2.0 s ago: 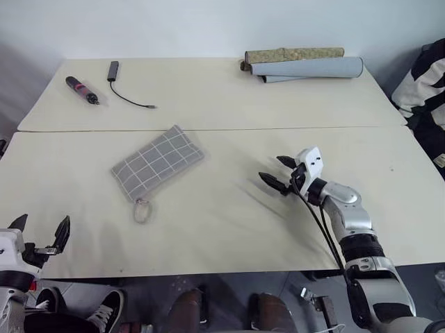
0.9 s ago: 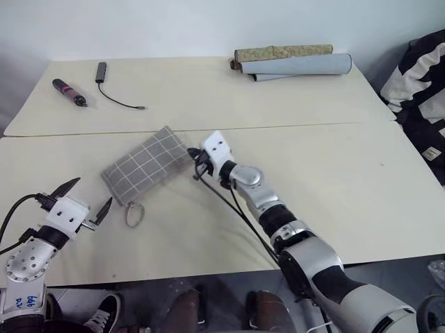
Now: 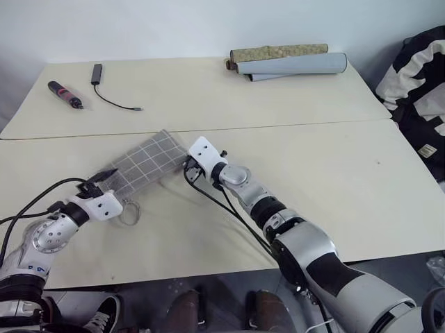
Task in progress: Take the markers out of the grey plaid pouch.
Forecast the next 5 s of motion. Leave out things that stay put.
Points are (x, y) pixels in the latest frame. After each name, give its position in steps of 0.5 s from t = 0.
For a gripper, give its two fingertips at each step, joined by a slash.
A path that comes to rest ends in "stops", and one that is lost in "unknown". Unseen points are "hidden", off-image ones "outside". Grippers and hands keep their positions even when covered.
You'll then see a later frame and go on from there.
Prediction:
grey plaid pouch: (143, 167) (147, 163) (187, 161) (215, 160) (220, 160) (212, 167) (210, 169) (213, 165) (216, 160) (221, 170) (223, 173)
left gripper: (118, 169)/(123, 191) (130, 178)/(127, 182) (173, 173)/(170, 178) (199, 170)/(196, 175) (202, 170)/(200, 175) (196, 179)/(193, 184) (190, 179)/(188, 183) (189, 174)/(189, 178) (189, 170)/(191, 172) (192, 178)/(195, 181) (194, 182)/(197, 185)
right gripper: (181, 160)/(183, 155) (212, 148)/(213, 146) (199, 203)/(209, 187) (188, 206)/(203, 193) (196, 201)/(201, 196) (219, 192)/(222, 189) (233, 181)/(235, 178) (232, 172)/(234, 169) (231, 163)/(232, 160) (235, 168)/(237, 165) (236, 173)/(237, 170)

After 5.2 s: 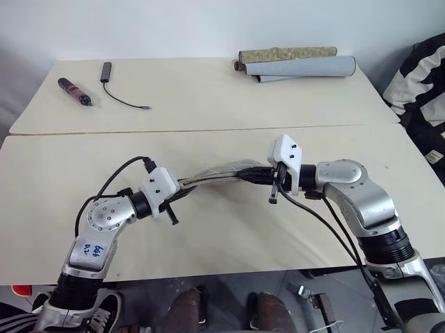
grey plaid pouch: (224, 173) (229, 173) (236, 172) (239, 171) (246, 176) (254, 181) (254, 182) (253, 182) (251, 181) (250, 176) (249, 171)
left gripper: (195, 182)/(197, 185) (202, 184)/(204, 187) (211, 187)/(213, 190) (216, 187)/(219, 190) (227, 188)/(230, 191) (237, 189)/(241, 192) (236, 188)/(239, 191) (234, 189)/(238, 192) (233, 187)/(237, 190) (231, 181)/(234, 183) (227, 177)/(230, 180)
right gripper: (236, 175)/(237, 172) (233, 177)/(236, 172) (231, 181)/(235, 172) (228, 182)/(234, 171) (237, 183)/(242, 172) (246, 186)/(249, 175) (242, 192)/(245, 181) (235, 194)/(239, 185) (235, 190)/(237, 184) (238, 179)/(241, 172) (250, 179)/(252, 171)

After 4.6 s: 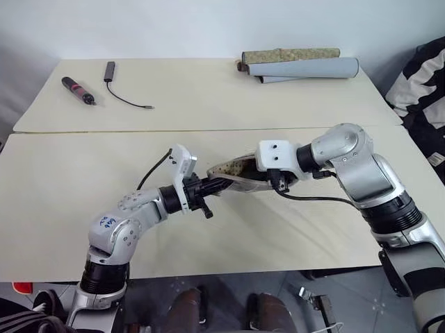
grey plaid pouch: (250, 174) (248, 171) (233, 162) (228, 159) (231, 161) (236, 163) (241, 165) (250, 166) (249, 171) (250, 175) (245, 181)
green-capped highlighter: hidden (259, 175) (296, 145) (319, 167) (322, 190) (321, 191) (323, 191) (321, 191) stops
left gripper: (230, 179)/(234, 182) (226, 177)/(229, 180) (211, 172)/(214, 174) (206, 170)/(209, 172) (209, 172)/(212, 174) (215, 173)/(219, 175) (222, 175)/(226, 177) (228, 175)/(232, 177) (233, 180)/(236, 182) (236, 184)/(240, 187) (234, 189)/(238, 192)
right gripper: (238, 176)/(241, 169) (253, 180)/(255, 171) (289, 153)/(296, 139) (312, 175)/(319, 160) (303, 172)/(310, 153) (274, 157)/(279, 137) (252, 159)/(252, 144) (250, 175)/(250, 162) (237, 184)/(239, 172) (232, 189)/(234, 177) (226, 192)/(228, 182)

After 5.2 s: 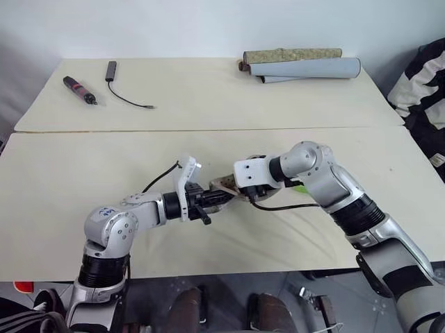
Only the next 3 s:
grey plaid pouch: (242, 184) (238, 184) (240, 175) (230, 161) (213, 135) (154, 144) (153, 148)
black marker with red end: hidden hidden hidden (248, 162) (250, 166) (265, 178) (247, 170)
left gripper: (232, 192)/(235, 195) (229, 192)/(232, 195) (224, 186)/(228, 189) (210, 163)/(213, 166) (190, 144)/(193, 146) (138, 152)/(142, 156) (139, 162)/(144, 169)
right gripper: (222, 194)/(225, 185) (218, 191)/(220, 186) (230, 185)/(233, 179) (244, 172)/(248, 162) (250, 171)/(251, 162) (263, 182)/(266, 175) (243, 174)/(245, 164)

